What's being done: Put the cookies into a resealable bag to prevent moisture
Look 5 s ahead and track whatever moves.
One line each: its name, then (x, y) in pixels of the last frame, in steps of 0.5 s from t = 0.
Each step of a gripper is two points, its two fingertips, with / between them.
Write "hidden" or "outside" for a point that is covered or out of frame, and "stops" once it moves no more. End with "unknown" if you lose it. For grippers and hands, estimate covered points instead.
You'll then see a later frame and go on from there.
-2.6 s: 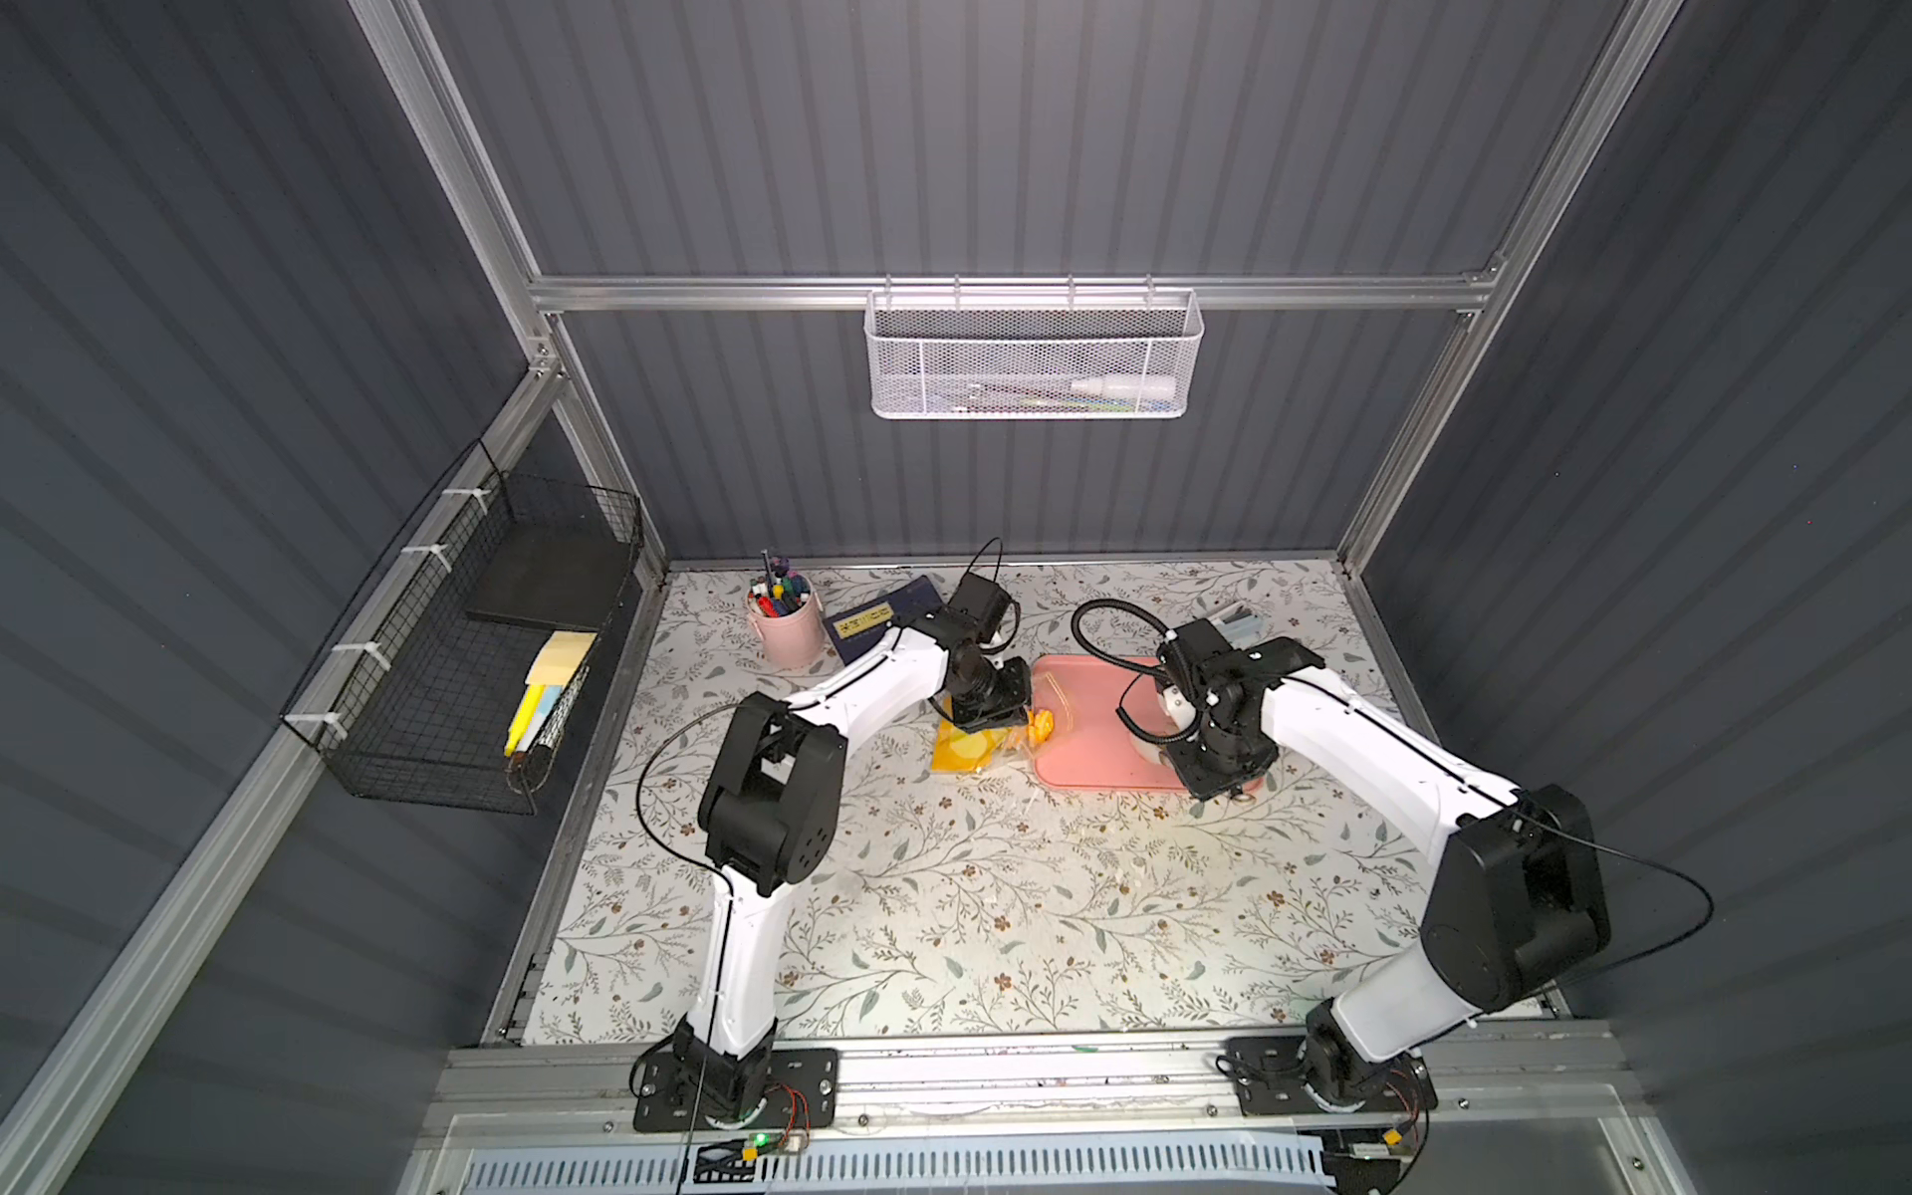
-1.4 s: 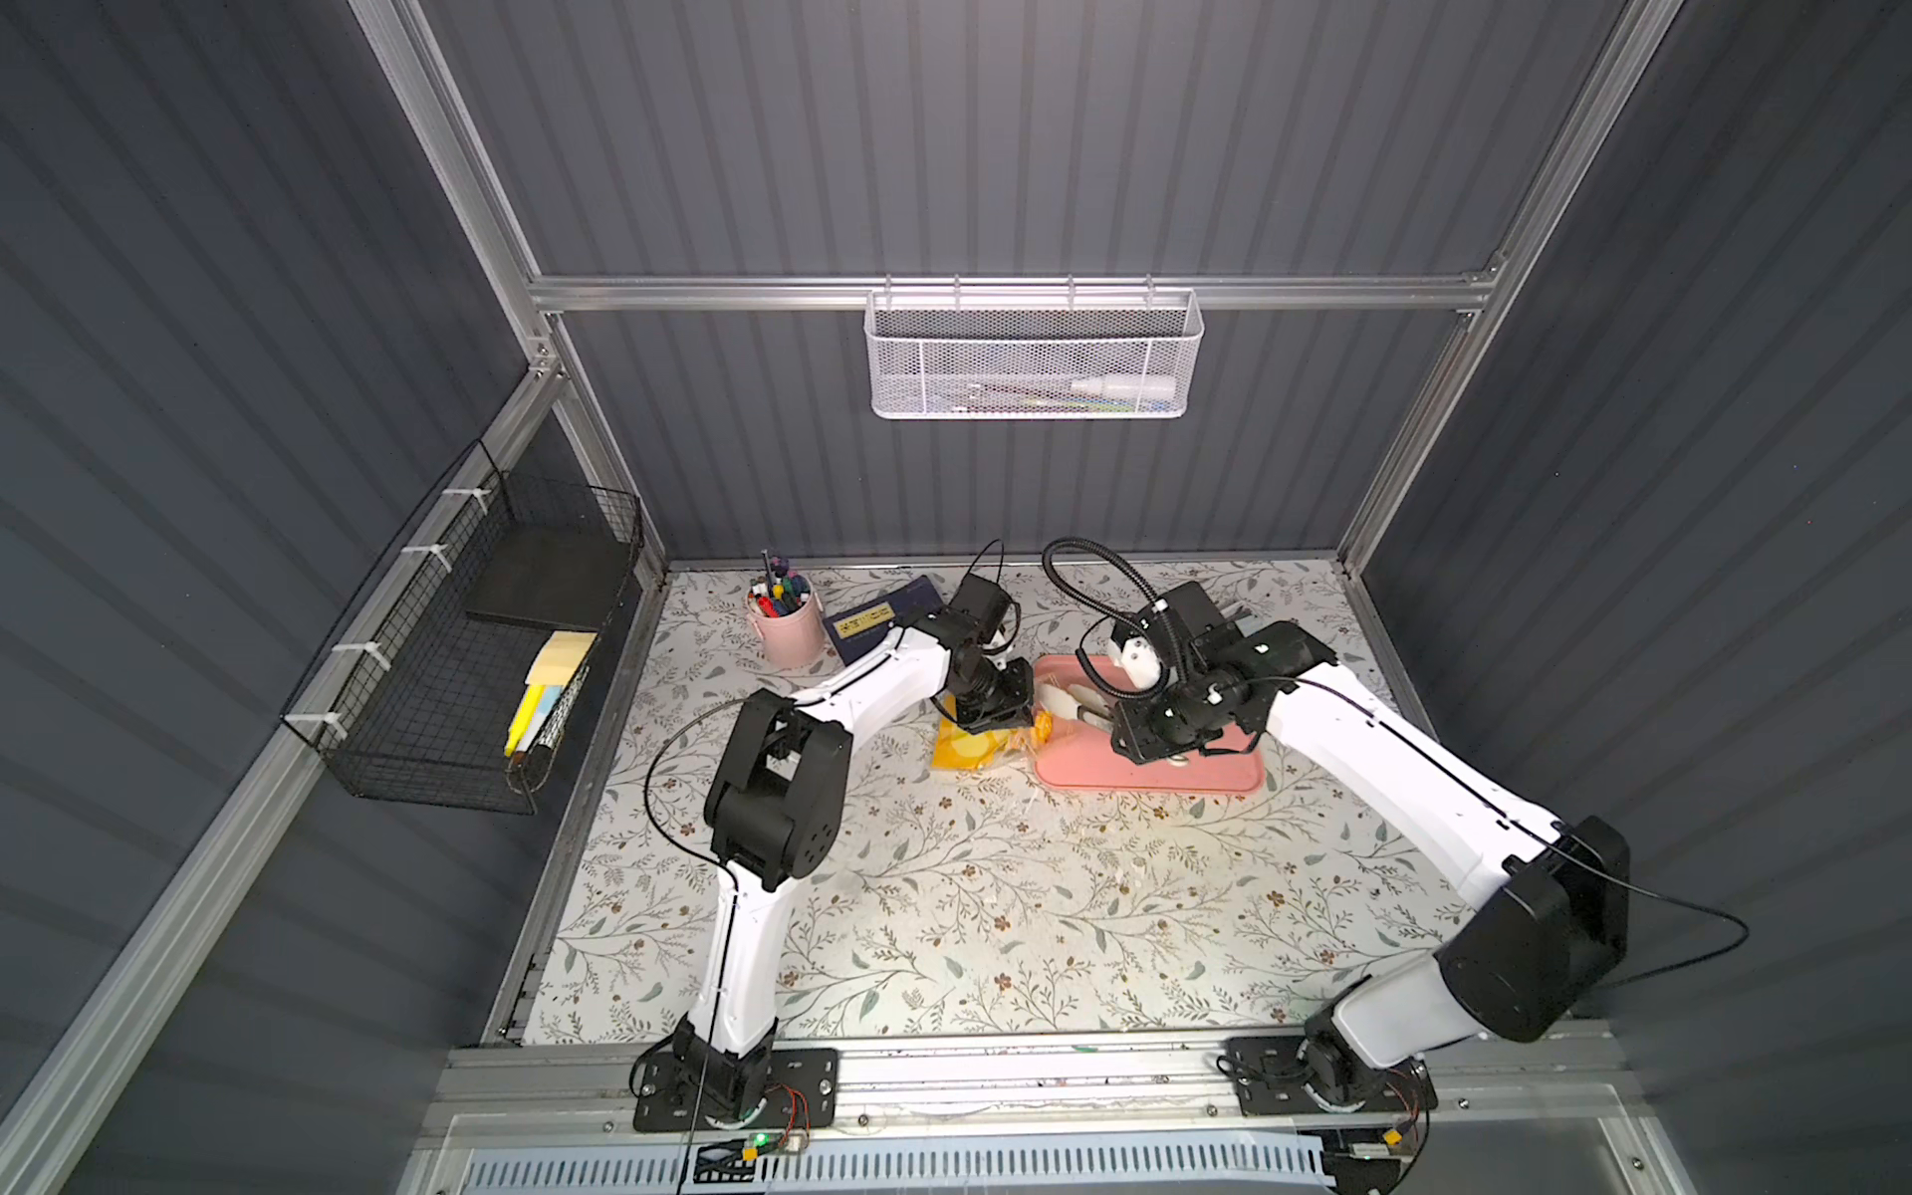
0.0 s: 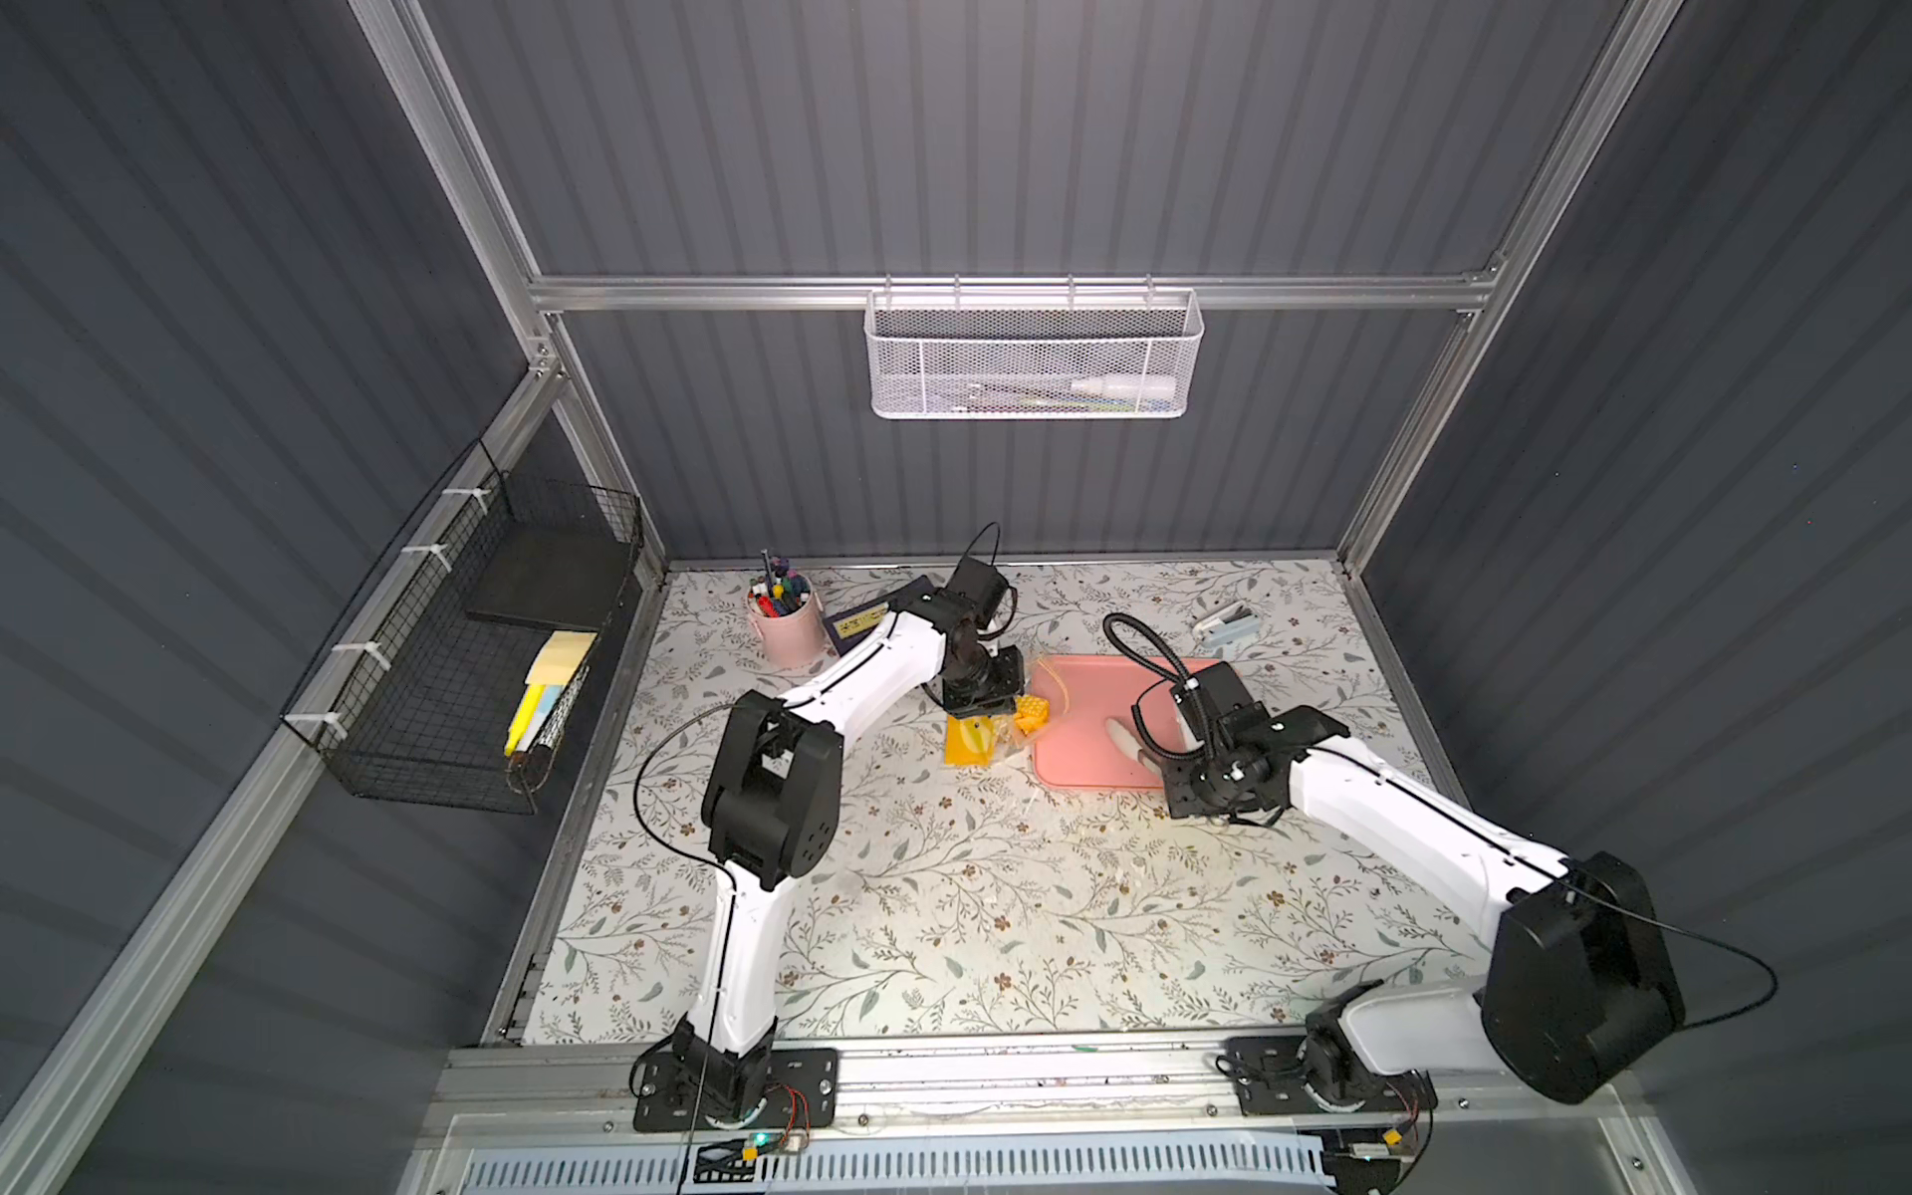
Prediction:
metal tongs: (1174, 768) (1173, 781) (1172, 794) stops
robot's left gripper: (1011, 708)/(1012, 708) (1009, 701)/(1010, 701) (1009, 716)/(1010, 716) (1003, 718)/(1005, 718) (934, 698)/(996, 716) (958, 716)/(1002, 780) (990, 747)/(996, 759) (965, 720)/(966, 721) stops
robot's right gripper: (1169, 796)/(1209, 792) (1158, 831)/(1222, 829) (1057, 716)/(1110, 716) (1043, 715)/(1046, 715) (1052, 725)/(1052, 725) (1047, 720)/(1048, 721) (1035, 711)/(1040, 715) (1082, 692)/(1131, 673) (1043, 779)/(1060, 719) (1022, 728)/(1028, 701) (1038, 728)/(1051, 675)

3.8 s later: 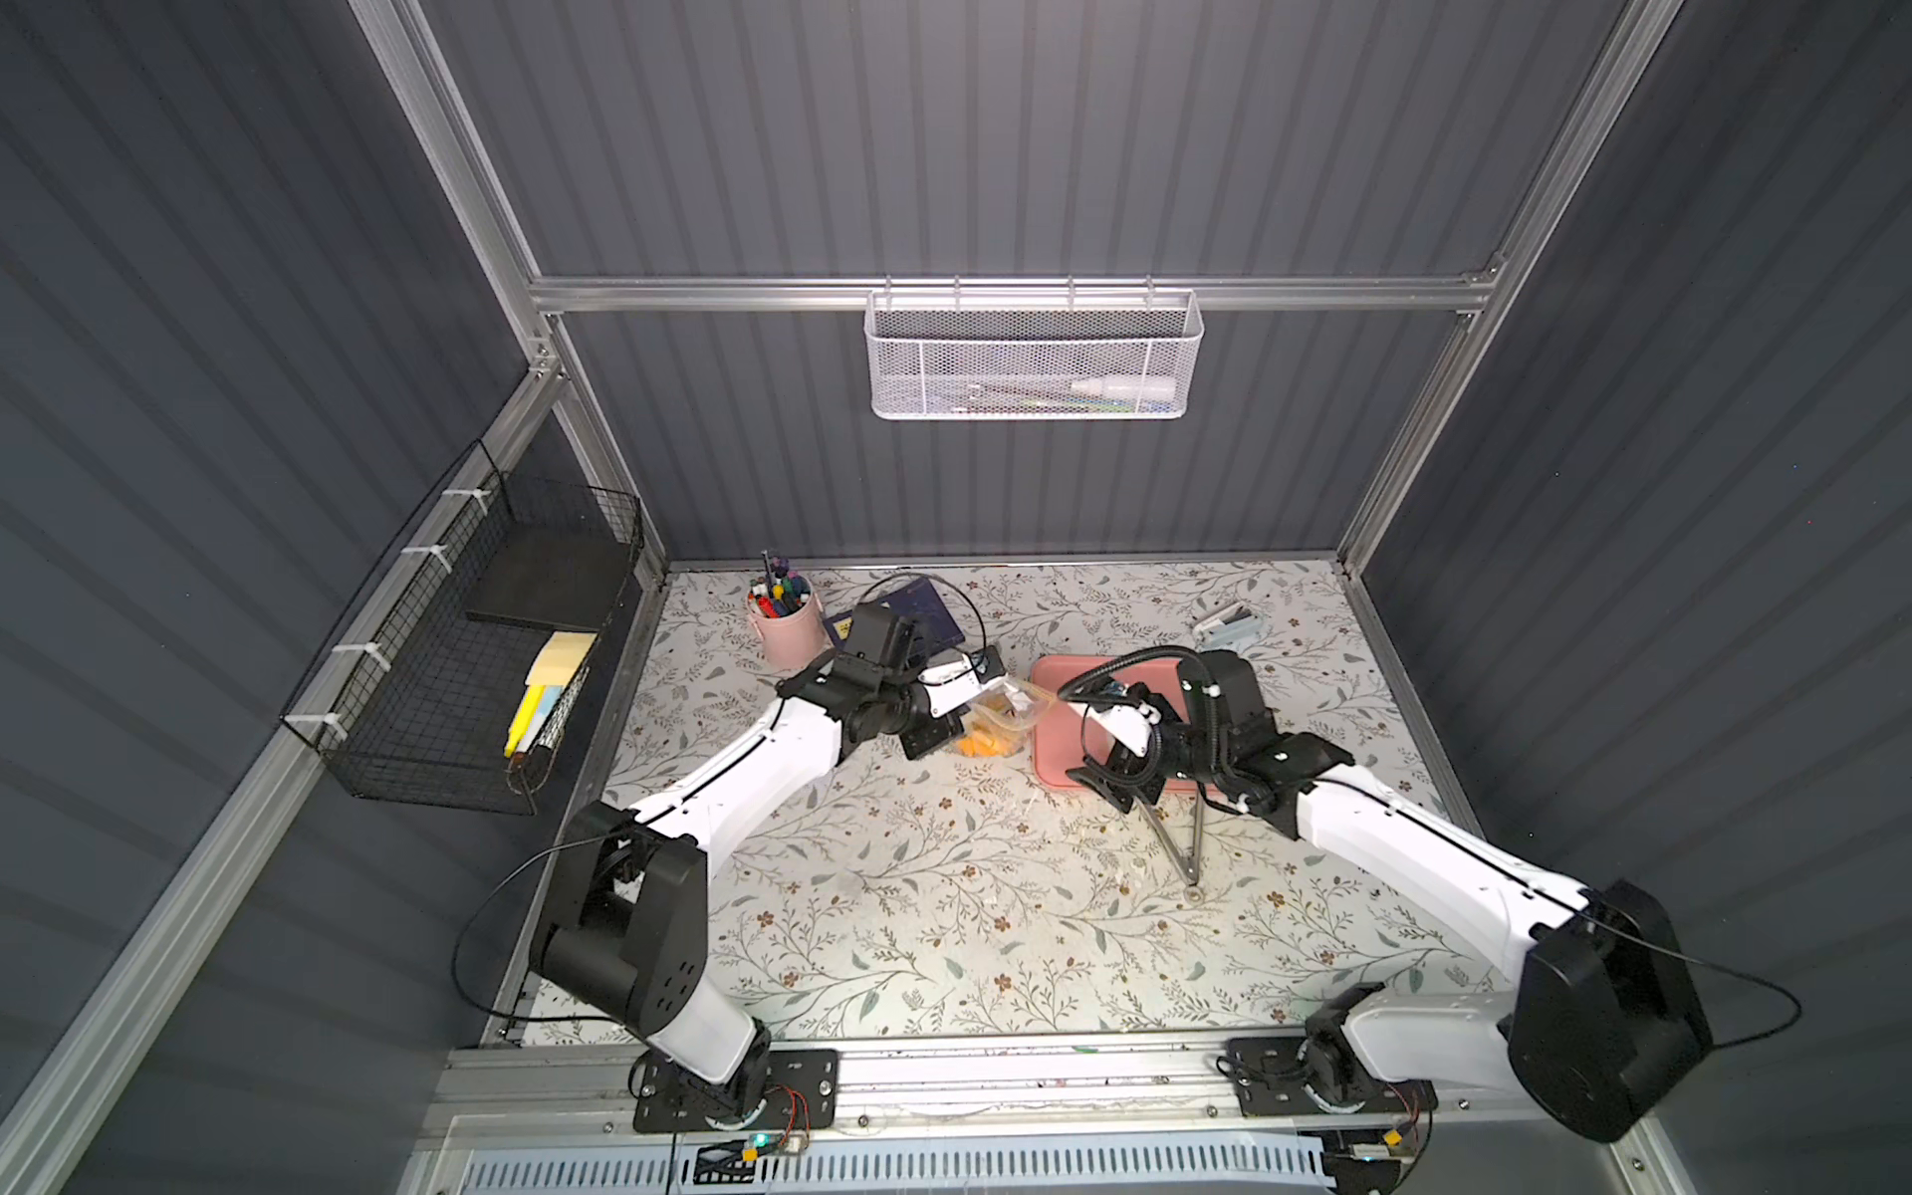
clear resealable bag: (995, 723) (990, 725) (986, 728) (983, 727) (988, 724) (994, 746) (992, 779) (990, 777) (983, 775) (983, 768) (986, 759)
pile of orange cookies: (983, 735) (979, 738) (976, 742) (974, 743) (979, 743) (988, 768) (989, 806) stops
robot's left gripper: (964, 709)/(965, 710) (961, 722)/(961, 723) (951, 720)/(951, 721) (953, 716)/(954, 717) (945, 706)/(945, 706) (939, 707)/(939, 710) (936, 749)/(936, 750) (935, 738)/(936, 740) (926, 733)/(943, 769) (949, 728)/(949, 729) (949, 722)/(949, 723)
robot's right gripper: (1069, 773)/(1095, 714) (1023, 742)/(1033, 700) (1037, 727)/(1052, 671) (1026, 715)/(1031, 689) (1043, 698)/(1043, 697) (1060, 737)/(1060, 736) (1032, 772)/(1039, 726) (997, 773)/(1000, 751) (993, 748)/(993, 748) (1004, 747)/(1005, 741) (1046, 735)/(1050, 715)

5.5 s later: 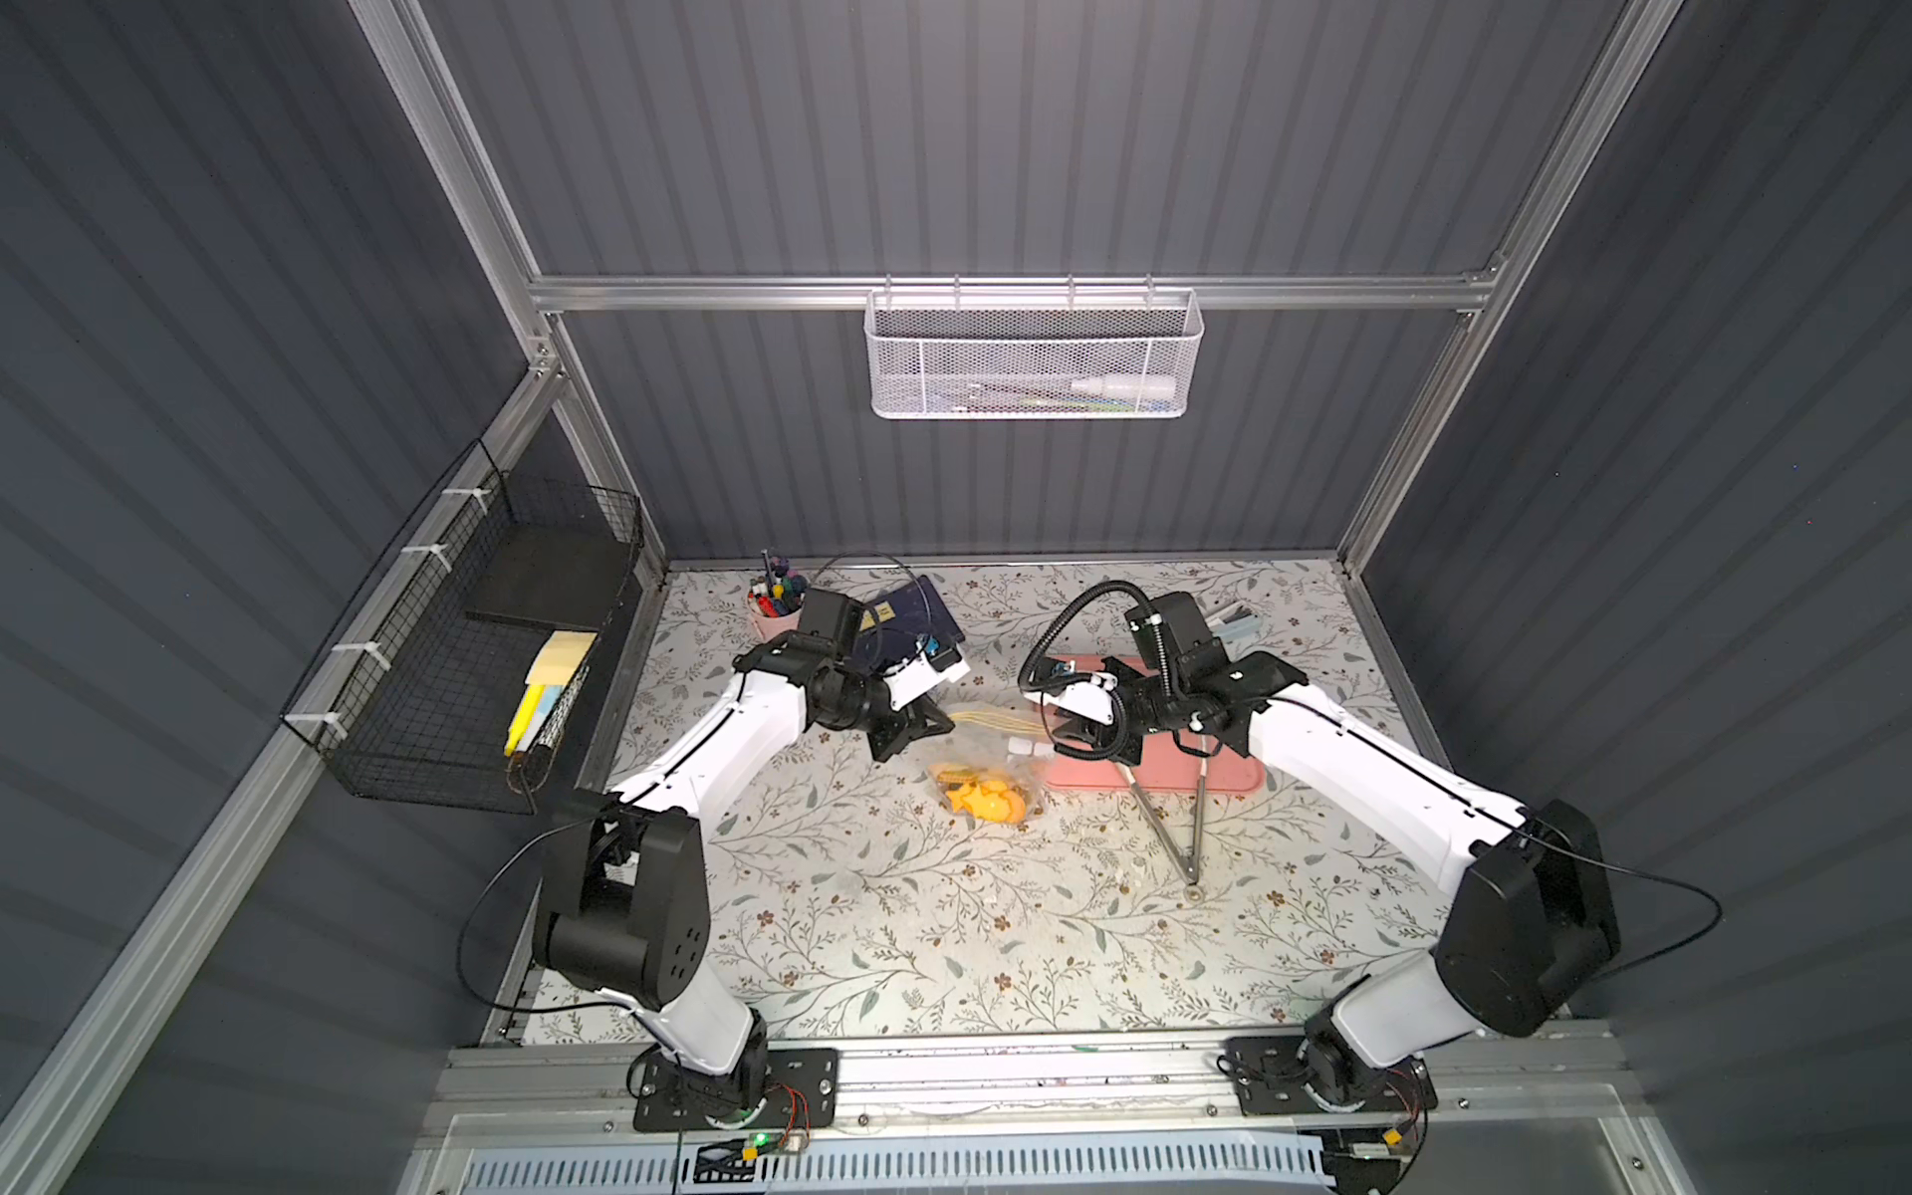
robot's right gripper: (1055, 735)/(1058, 717) (1053, 738)/(1053, 734) (1044, 743)/(1045, 734) (1026, 737)/(1026, 736) (1005, 733)/(1005, 732) (1001, 731)/(1001, 731) (984, 734)/(985, 729) (972, 734)/(975, 722) (973, 724)/(973, 724) (958, 726)/(962, 710) (950, 735)/(952, 726)

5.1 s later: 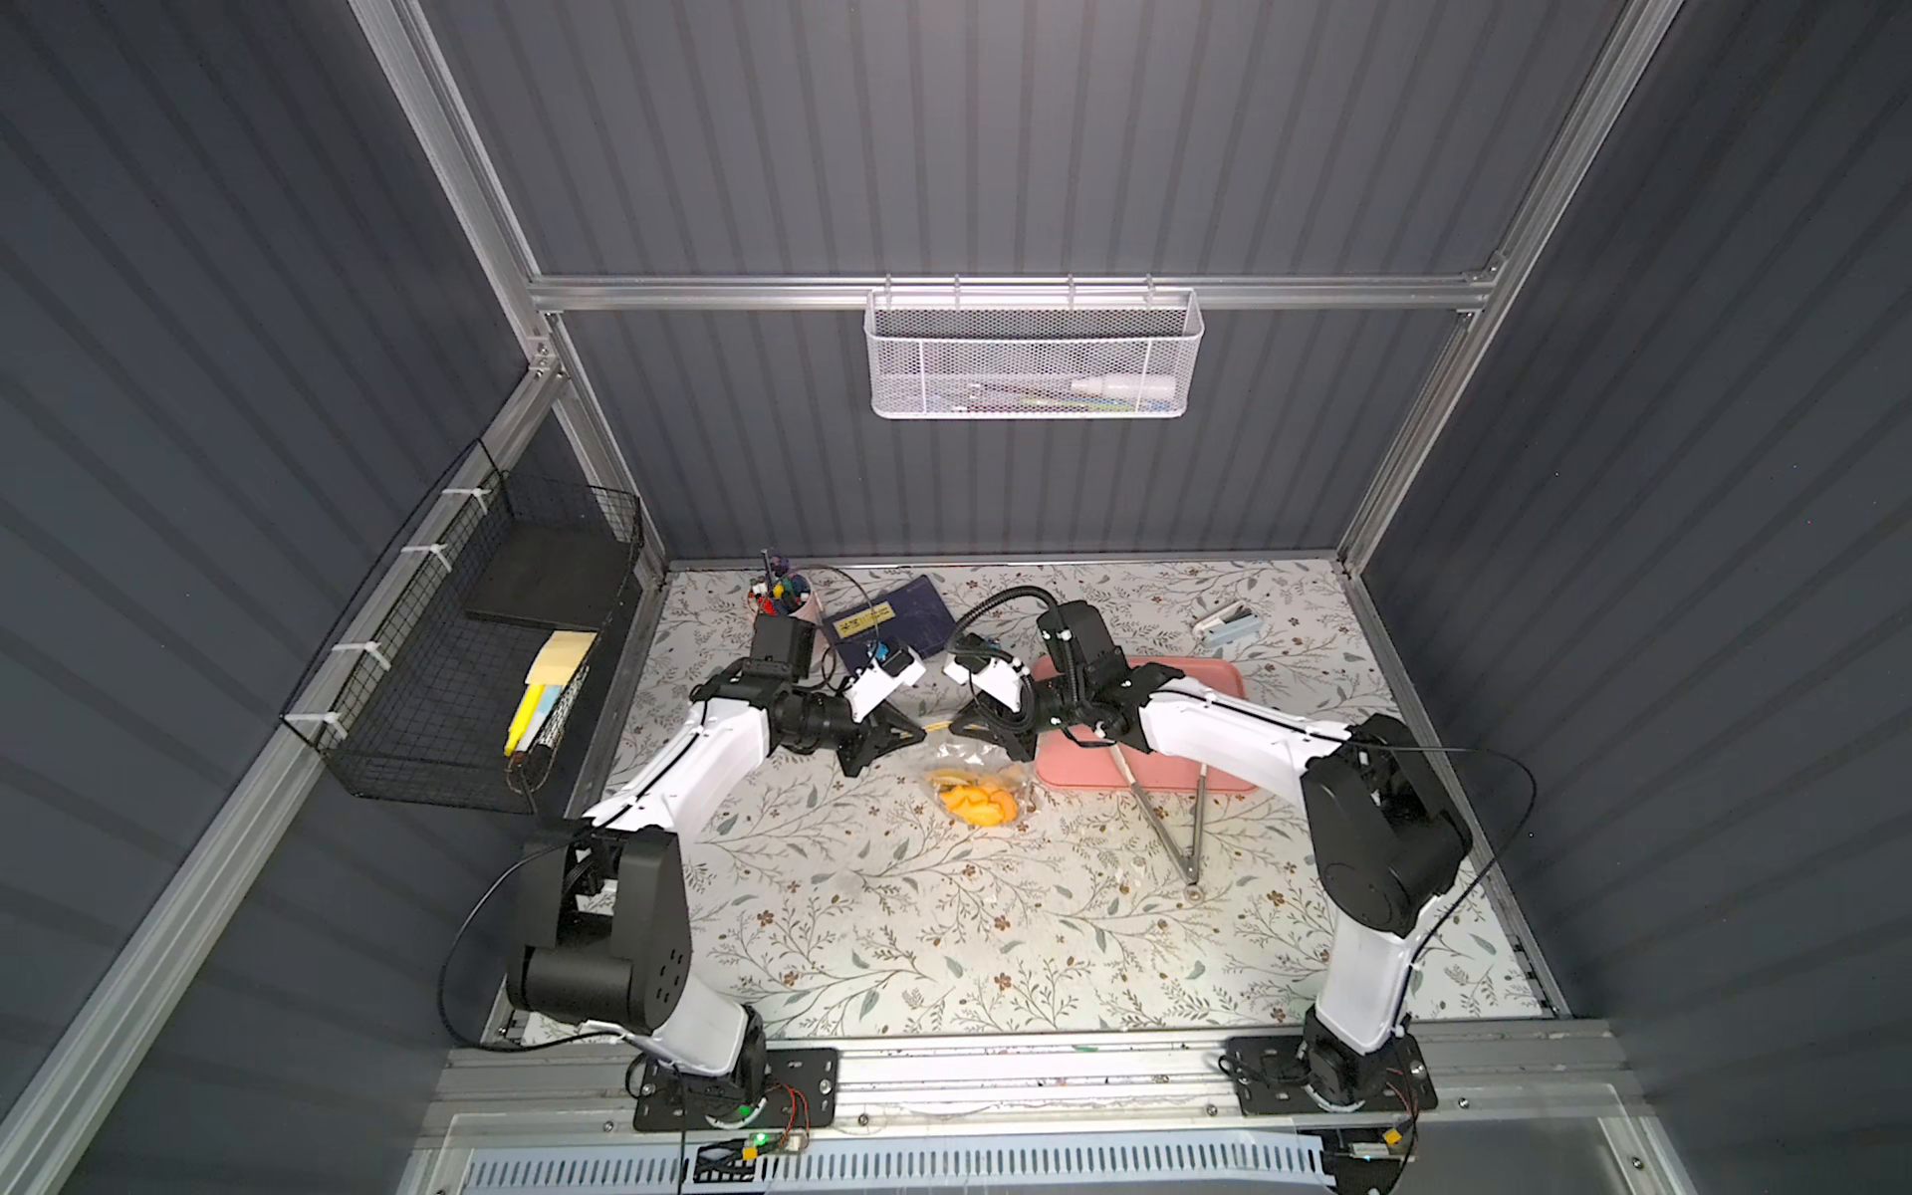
robot's right gripper: (949, 732)/(950, 727) (940, 742)/(944, 723) (930, 742)/(933, 726) (949, 740)/(953, 720) (965, 738)/(965, 738) (964, 735)/(964, 735) (965, 734)/(966, 733) (968, 733)/(969, 732) (970, 734)/(970, 734) (994, 746)/(1001, 721) (1025, 733)/(1025, 732)

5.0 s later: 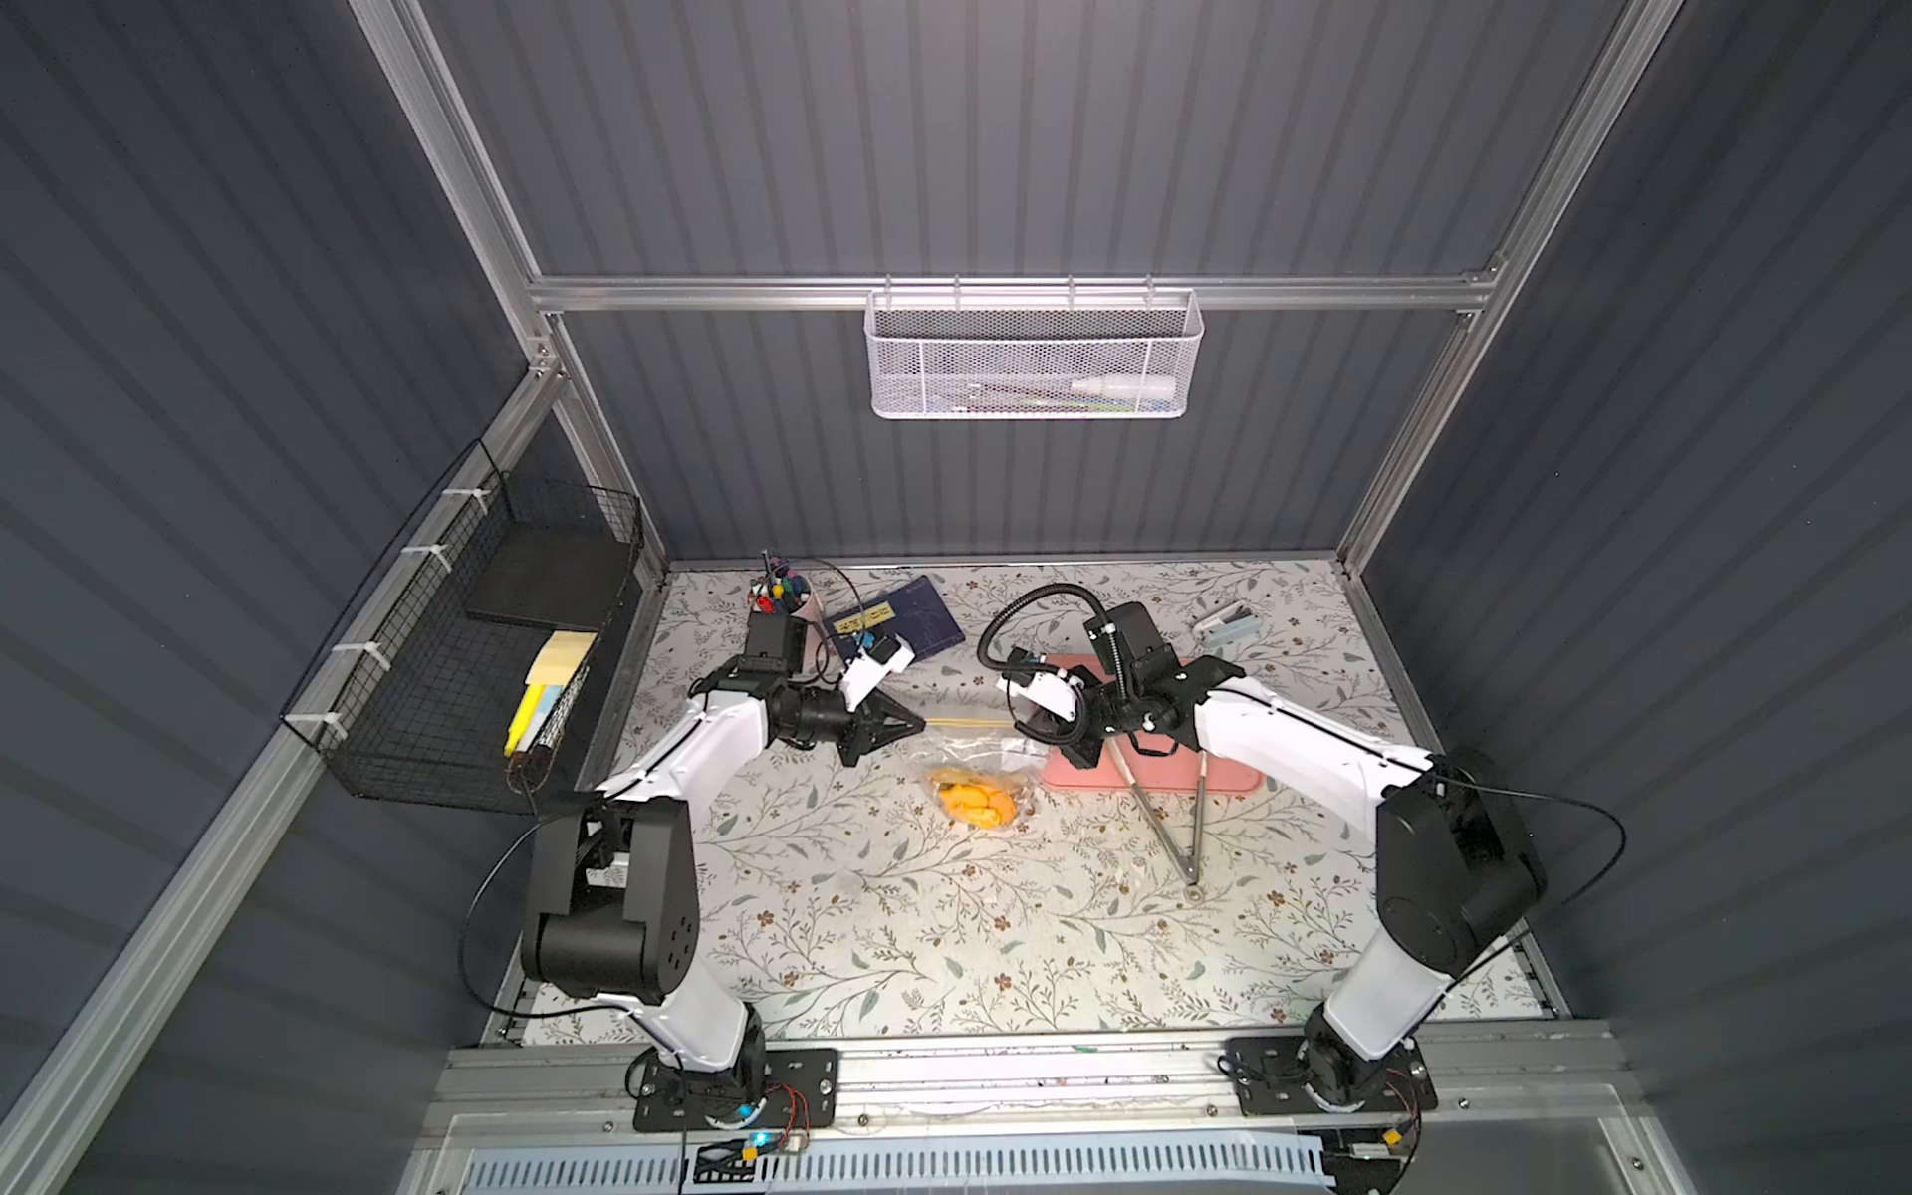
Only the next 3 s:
clear resealable bag: (983, 765) (956, 783) (944, 887) (948, 850) (950, 828) stops
pile of orange cookies: (977, 798) (950, 804) (932, 923) (932, 888) (932, 866) stops
robot's left gripper: (922, 725)/(922, 725) (903, 745)/(904, 746) (889, 812)/(890, 813) (862, 693)/(907, 725) (755, 703)/(827, 712) (744, 735)/(814, 733) (746, 730)/(815, 727)
robot's right gripper: (1025, 733)/(1025, 732) (1023, 784)/(1023, 783) (1002, 843)/(1003, 842) (993, 744)/(1008, 717) (1191, 687)/(1267, 680) (1231, 734)/(1305, 738) (1239, 703)/(1313, 711)

